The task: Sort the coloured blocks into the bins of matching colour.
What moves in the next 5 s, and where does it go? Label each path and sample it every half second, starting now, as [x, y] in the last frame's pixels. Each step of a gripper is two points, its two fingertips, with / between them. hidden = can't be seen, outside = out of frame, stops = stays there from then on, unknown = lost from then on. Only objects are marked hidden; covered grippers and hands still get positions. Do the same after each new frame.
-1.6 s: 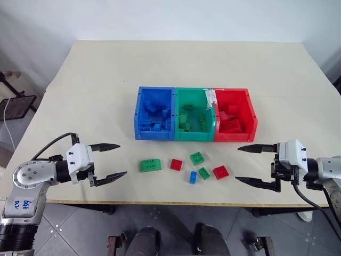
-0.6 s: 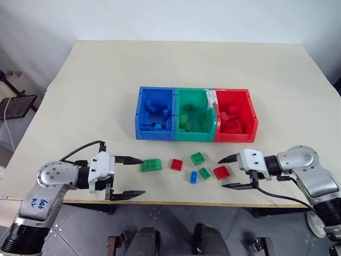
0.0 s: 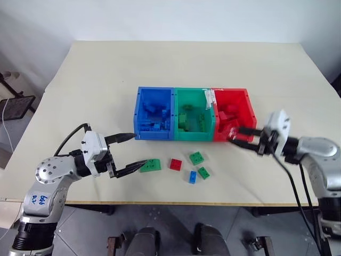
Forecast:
red square block: [230, 133] [230, 120] [230, 108] [233, 109] [231, 108] hidden [229, 108] [227, 107] [229, 108] [229, 108] hidden
small green block: [204, 173] [203, 173] [203, 173] [204, 173] [202, 165] [193, 125] [190, 113] [188, 115] stops
green square block: [196, 158] [196, 158] [195, 158] [197, 158] [195, 157] [191, 155] [190, 155] [189, 154] [191, 154] [191, 154] [193, 119]
left gripper: [137, 135]/[148, 161] [145, 142]/[153, 169] [152, 149]/[157, 177] [146, 152]/[150, 180] [143, 152]/[147, 179] [130, 141]/[140, 165] [128, 137]/[139, 160] [136, 140]/[144, 165] [138, 146]/[144, 173] [137, 151]/[144, 178] [134, 147]/[142, 174]
right gripper: [234, 129]/[227, 139] [248, 138]/[240, 154] [259, 146]/[250, 169] [216, 160]/[209, 182] [203, 161]/[198, 172] [196, 121]/[192, 128] [217, 117]/[208, 133] [240, 138]/[231, 161] [214, 147]/[205, 167] [193, 148]/[186, 160] [195, 114]/[186, 124]

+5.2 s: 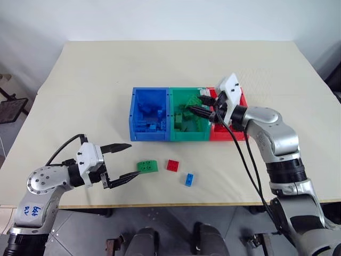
red square block: hidden hidden hidden [232, 109] [230, 108] hidden [219, 107] [225, 108] [232, 108] [235, 109] [238, 109]
small green block: [188, 115] [189, 115] [189, 114] [192, 114] [190, 114] hidden [180, 114] [186, 114] [191, 114] hidden hidden
green square block: [194, 102] [195, 108] [195, 113] [198, 118] [196, 118] hidden [186, 117] [192, 118] [198, 118] [201, 118] [203, 118]
small blue block: [189, 180] [190, 180] [191, 180] [192, 180] [192, 180] [161, 134] [147, 116] [152, 114] [158, 113] [161, 113] hidden
red square block: [173, 165] [173, 166] [174, 166] [176, 165] [175, 165] [170, 166] [168, 167] [172, 166] [183, 158] [201, 137] [226, 108]
long green curved block: [147, 167] [148, 167] [149, 167] [150, 166] [149, 166] [144, 168] [142, 169] [146, 167] [151, 166] [153, 165] [155, 164]
left gripper: [132, 145]/[141, 171] [135, 152]/[141, 180] [138, 159]/[141, 188] [140, 166]/[140, 196] [139, 158]/[142, 188] [123, 150]/[132, 175] [108, 143]/[120, 166] [132, 148]/[138, 173] [174, 143]/[175, 168] [197, 127]/[199, 145] [226, 102]/[231, 114]
right gripper: [198, 97]/[188, 108] [197, 122]/[192, 139] [197, 146]/[196, 169] [190, 167]/[193, 195] [188, 174]/[189, 186] [164, 117]/[157, 133] [186, 117]/[180, 140] [216, 142]/[212, 169] [232, 155]/[224, 180] [249, 153]/[233, 174] [269, 149]/[245, 165]

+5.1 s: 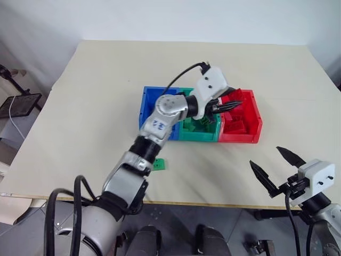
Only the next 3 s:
red square block: [238, 109] [235, 109] [228, 108] [229, 108] [228, 108] [230, 108] [233, 109]
green square block: [203, 119] hidden [193, 117] [196, 118] [195, 117] [197, 118] [199, 118]
red square block: [235, 96] [233, 112] [228, 114] [228, 116] [228, 115] [230, 116] [233, 116]
long green curved block: [155, 164] [153, 165] [148, 167] [148, 167] [148, 167] [173, 139] [204, 103]
left gripper: [236, 90]/[242, 102] [218, 104]/[228, 124] [149, 133]/[156, 157] [121, 152]/[128, 177] [144, 157]/[148, 179] [172, 131]/[179, 148] [200, 97]/[210, 110]
right gripper: [276, 147]/[249, 160] [272, 138]/[245, 151] [231, 139]/[218, 163] [210, 148]/[207, 176] [212, 161]/[211, 189] [232, 153]/[223, 178] [255, 140]/[235, 161]

